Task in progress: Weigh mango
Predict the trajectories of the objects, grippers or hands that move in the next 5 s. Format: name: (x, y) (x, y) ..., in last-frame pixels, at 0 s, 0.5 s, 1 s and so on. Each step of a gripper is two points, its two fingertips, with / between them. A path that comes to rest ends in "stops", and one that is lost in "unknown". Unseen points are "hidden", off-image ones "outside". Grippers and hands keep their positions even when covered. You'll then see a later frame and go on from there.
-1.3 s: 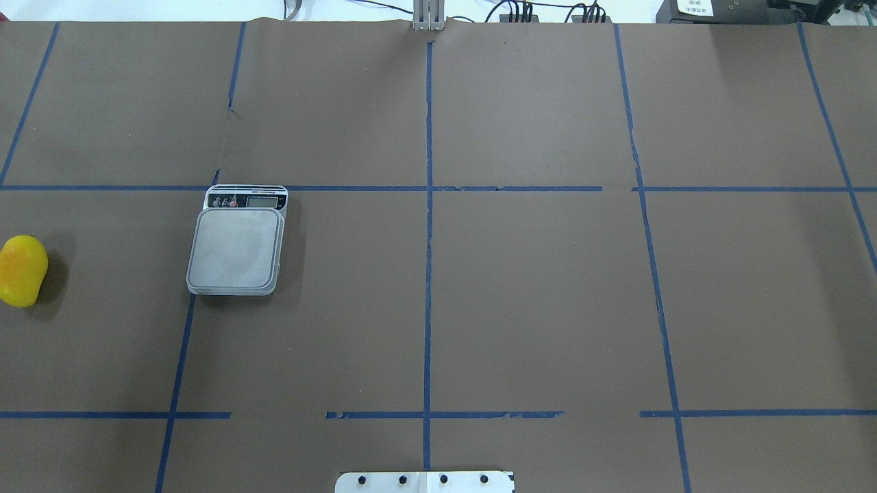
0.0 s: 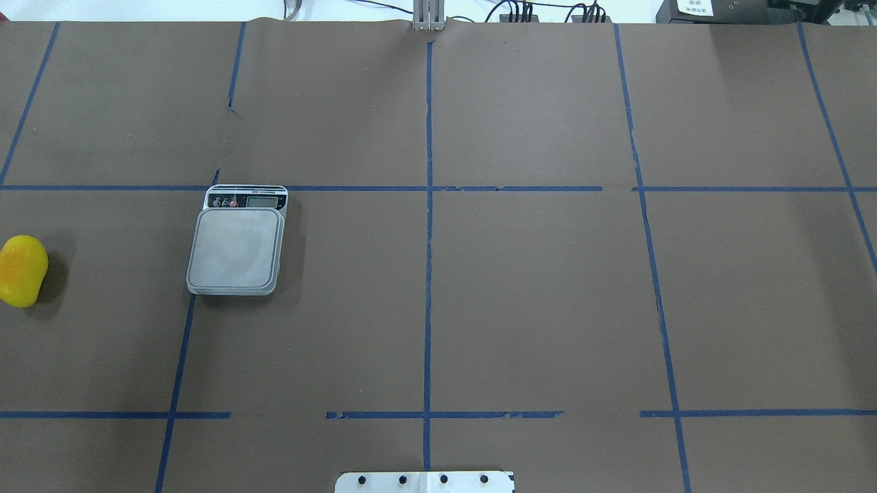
yellow mango: (21, 270) (21, 270) (21, 270) (21, 271) (35, 266) (95, 255) (167, 243) (223, 236) stops
robot's left gripper: outside outside outside/(35, 251) (15, 262)/(62, 263) (34, 264)/(67, 265) (110, 211)/(145, 208) (186, 229)/(220, 227) (216, 232)/(250, 230) (222, 240)/(255, 238) (179, 196)/(231, 193) outside/(8, 147)

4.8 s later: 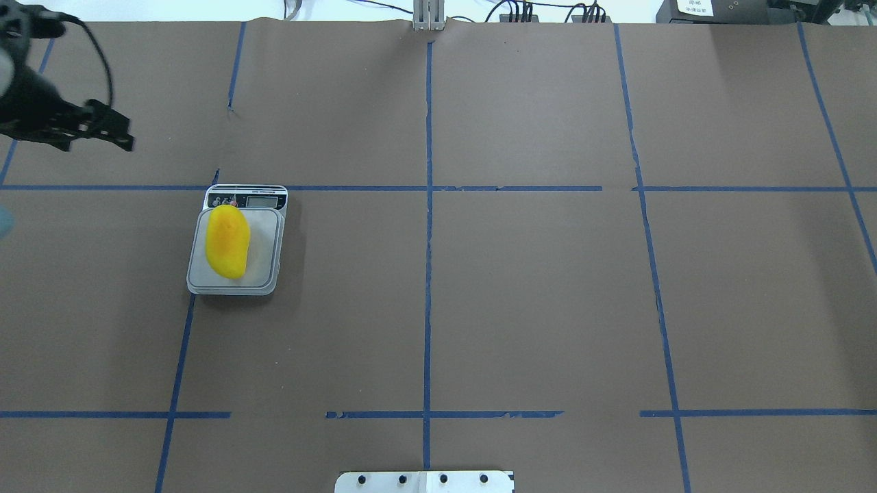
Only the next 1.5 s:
robot's left gripper: (71, 147)/(127, 149) outside outside outside

